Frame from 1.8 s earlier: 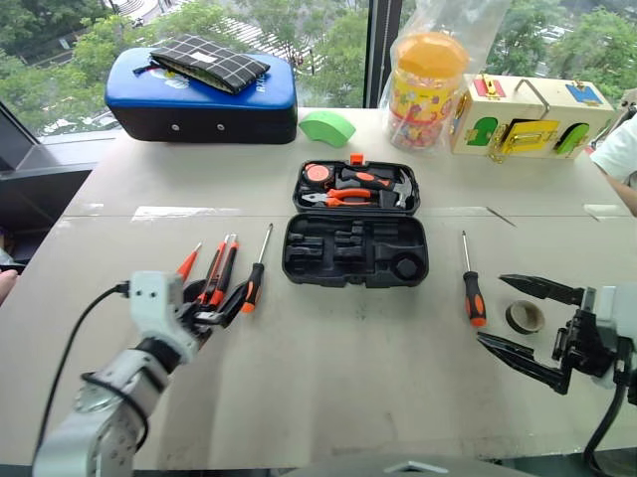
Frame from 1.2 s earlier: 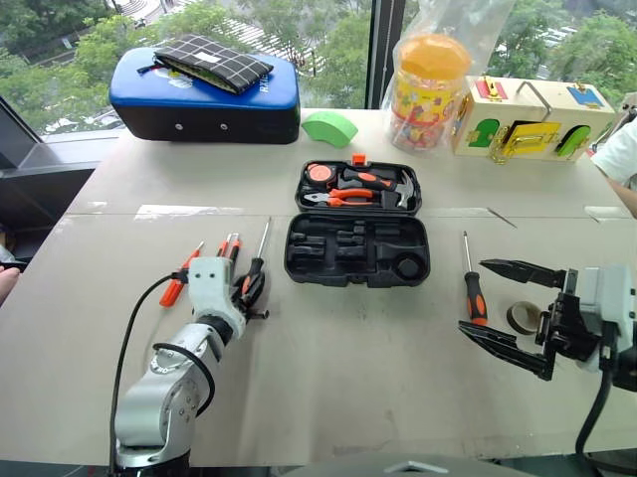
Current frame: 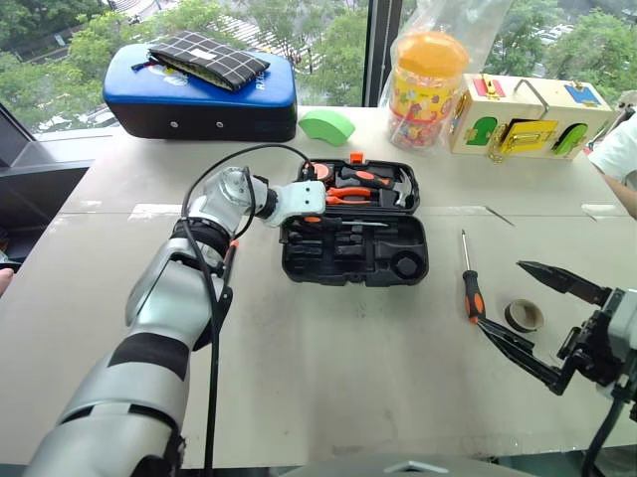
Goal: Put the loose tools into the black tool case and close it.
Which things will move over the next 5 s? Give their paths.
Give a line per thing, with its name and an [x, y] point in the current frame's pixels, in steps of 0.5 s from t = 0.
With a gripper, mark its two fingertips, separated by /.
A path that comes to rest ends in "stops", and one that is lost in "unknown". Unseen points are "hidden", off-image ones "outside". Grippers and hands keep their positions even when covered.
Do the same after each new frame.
black and orange screwdriver: [340, 223] [340, 221] [344, 222] [348, 223] [341, 224] [334, 224] [330, 225] stops
black and orange screwdriver: [471, 281] [472, 281] [474, 282] [477, 283] [470, 281] [465, 240] [408, 222] [365, 233] stops
orange voltage tester pen: hidden hidden [184, 273] [189, 272] hidden [168, 284] [167, 284] [162, 287] stops
orange and black utility knife: [216, 276] [217, 276] hidden hidden [212, 280] [208, 282] [204, 284] [199, 286] stops
black tape roll: [524, 316] [524, 316] [527, 318] [530, 320] [523, 315] [518, 312] [516, 311] stops
black tool case: [355, 224] [355, 222] [358, 222] [361, 222] [354, 223] [347, 223] [344, 223] stops
left gripper: [324, 220]/[321, 230] [332, 205]/[329, 213] [342, 215]/[339, 221] [338, 222]/[336, 228] [343, 231]/[350, 269] [339, 251]/[354, 297] [307, 265]/[324, 309] [276, 273]/[295, 316] [271, 275]/[291, 318] stops
right gripper: [517, 262]/[477, 319] [515, 260]/[475, 315] [515, 257]/[473, 311] [509, 255]/[466, 304] [489, 274]/[454, 296] [476, 246]/[457, 258] [419, 224]/[413, 235] [379, 229]/[380, 240] [379, 215]/[378, 228] [379, 217]/[377, 229] [372, 231]/[371, 240]

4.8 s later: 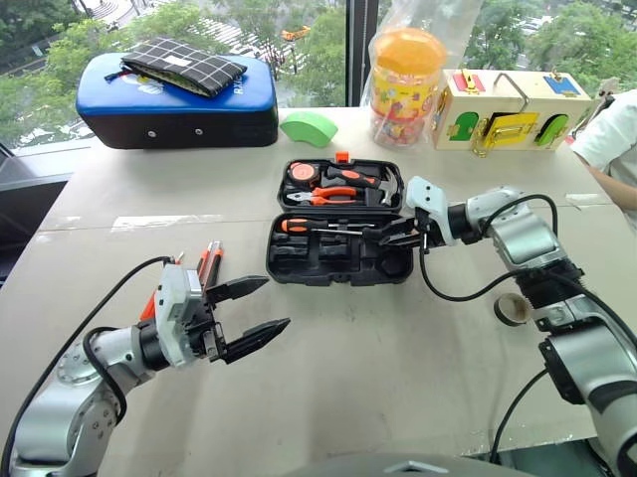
orange voltage tester pen: [161, 286] [159, 287] [157, 291] [152, 295] [154, 294] [159, 290] [163, 286] [200, 274] [262, 249] [314, 232] [323, 238]
left gripper: [270, 278]/[291, 320] [271, 280]/[292, 321] [272, 283]/[293, 323] [273, 285]/[294, 325] [248, 282]/[274, 313] [206, 278]/[241, 294] [164, 273]/[207, 275] [189, 258]/[223, 260] [259, 239]/[274, 245] [315, 226]/[316, 237] [323, 232]/[325, 244]
right gripper: [379, 232]/[378, 242] [361, 230]/[360, 236] [364, 230]/[364, 237] [368, 231]/[368, 238] [370, 232]/[368, 249] [378, 236]/[373, 270] [387, 241]/[377, 291] [407, 244]/[393, 298] [434, 248]/[415, 302] [458, 253]/[433, 308] [464, 255]/[435, 307]

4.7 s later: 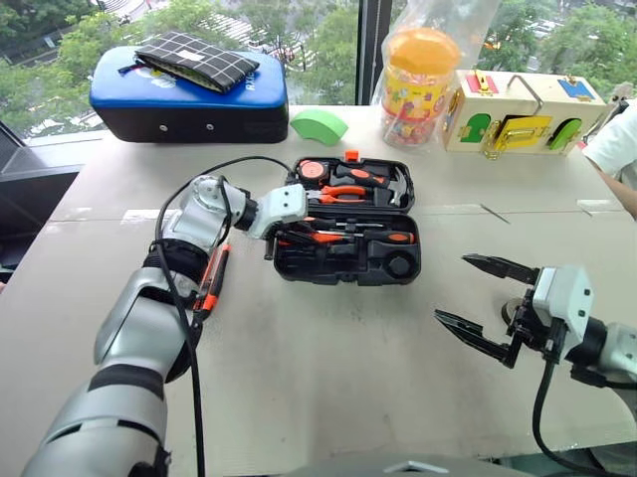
orange and black utility knife: [208, 281] [211, 279] [211, 279] [208, 281] [207, 281] [212, 278] [234, 252] [265, 241] [298, 249] [325, 257] [323, 257]
left gripper: [316, 232]/[317, 242] [327, 232]/[329, 244] [320, 213]/[309, 240] [322, 223]/[317, 234] [300, 209]/[301, 213] [235, 249]/[261, 251] [222, 262]/[252, 267] [254, 245]/[270, 258] [287, 240]/[290, 263] [315, 223]/[303, 269] [317, 251]/[317, 257]
right gripper: [462, 257]/[434, 311] [466, 253]/[436, 305] [465, 252]/[435, 305] [461, 252]/[432, 303] [458, 250]/[429, 300] [446, 247]/[421, 297] [436, 249]/[416, 303] [452, 255]/[430, 311] [480, 261]/[453, 315] [502, 265]/[472, 319] [493, 263]/[463, 317]

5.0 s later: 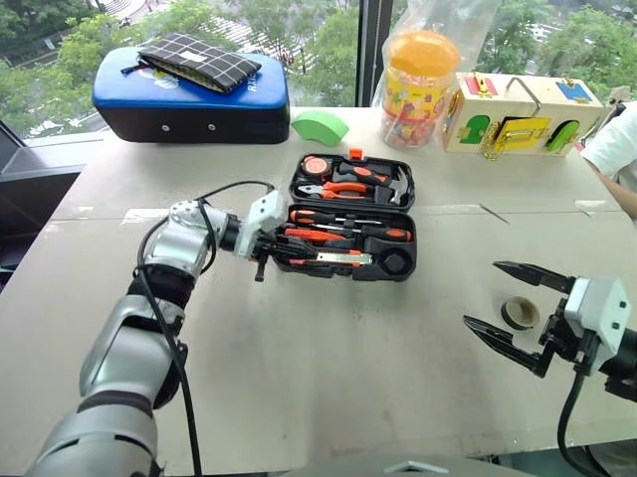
black tape roll: [520, 313] [526, 316] [525, 313] [524, 311] [450, 260] [397, 247] [395, 257] [395, 257] [393, 261] stops
left gripper: [317, 251]/[317, 257] [324, 248]/[323, 254] [334, 259]/[334, 282] [343, 269]/[344, 310] [309, 279]/[317, 320] [284, 290]/[301, 327] [280, 276]/[301, 308] [282, 256]/[300, 283] [286, 252]/[302, 275] [288, 226]/[298, 243] [290, 200]/[294, 211]
right gripper: [493, 263]/[463, 317] [492, 268]/[462, 320] [502, 287]/[479, 320] [512, 306]/[497, 319] [443, 259]/[436, 269] [392, 244]/[387, 256] [389, 258]/[388, 278] [390, 262]/[387, 289] [389, 260]/[383, 287] [395, 231]/[391, 249] [401, 201]/[399, 212]

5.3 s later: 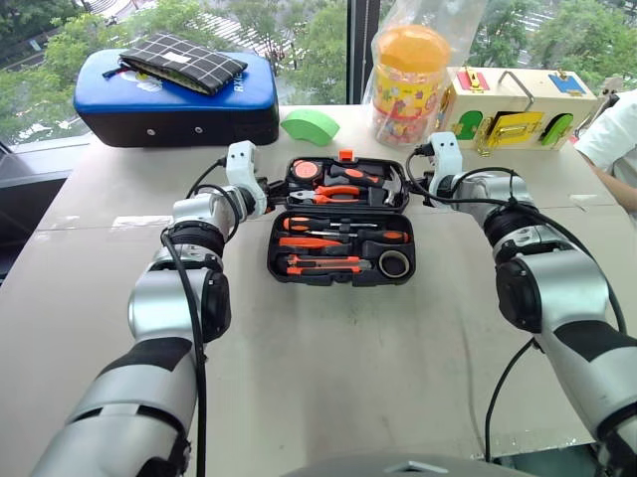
black and orange screwdriver: [327, 225] [346, 273] [344, 280] [348, 277] [351, 236] hidden hidden hidden hidden hidden hidden
black and orange screwdriver: [361, 235] [387, 277] [385, 283] [389, 280] [384, 248] hidden hidden hidden hidden hidden hidden
orange voltage tester pen: [313, 242] [337, 300] [335, 307] [339, 303] [334, 254] hidden hidden hidden hidden hidden hidden
orange and black utility knife: [323, 265] [355, 327] [355, 332] [359, 329] [345, 278] hidden hidden hidden hidden hidden hidden
black tape roll: [394, 263] [432, 306] [432, 309] [436, 307] [420, 280] hidden hidden hidden hidden hidden hidden
black tool case: [342, 222] [366, 267] [364, 274] [369, 271] [371, 221] [365, 260] [370, 245] [363, 227] stops
left gripper: [292, 185]/[292, 192] [292, 236]/[292, 241] [291, 242]/[291, 248] [297, 238]/[297, 244] [298, 191]/[298, 198] [223, 264]/[230, 279] [287, 252]/[288, 258] [333, 238]/[333, 243] [340, 250]/[339, 256] stops
right gripper: [404, 183]/[404, 190] [401, 226]/[401, 233] [419, 212]/[419, 217] [409, 214]/[409, 220] [445, 197]/[444, 203] [484, 292]/[470, 312] [442, 275]/[442, 283] [425, 225]/[429, 235] [394, 248]/[393, 253] [379, 238]/[378, 243] [381, 243]/[380, 248]

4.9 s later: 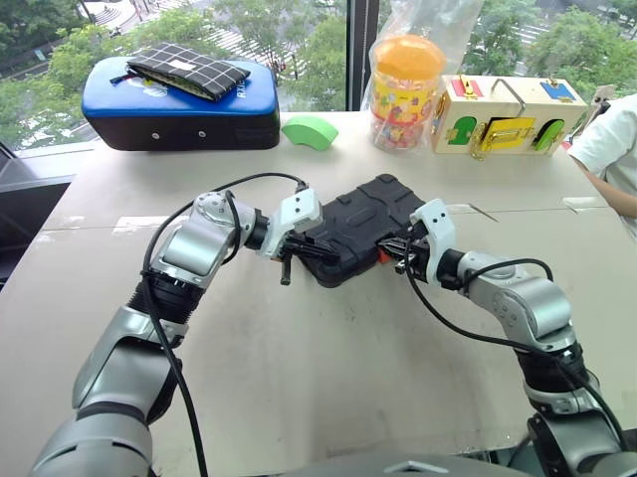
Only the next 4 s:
right gripper: [379, 241]/[378, 246] [386, 251]/[385, 256] [390, 259]/[389, 264] [386, 252]/[384, 257] [373, 222]/[371, 227] [396, 247]/[395, 252] [392, 252]/[391, 257] [388, 247]/[387, 252] [382, 194]/[379, 200]

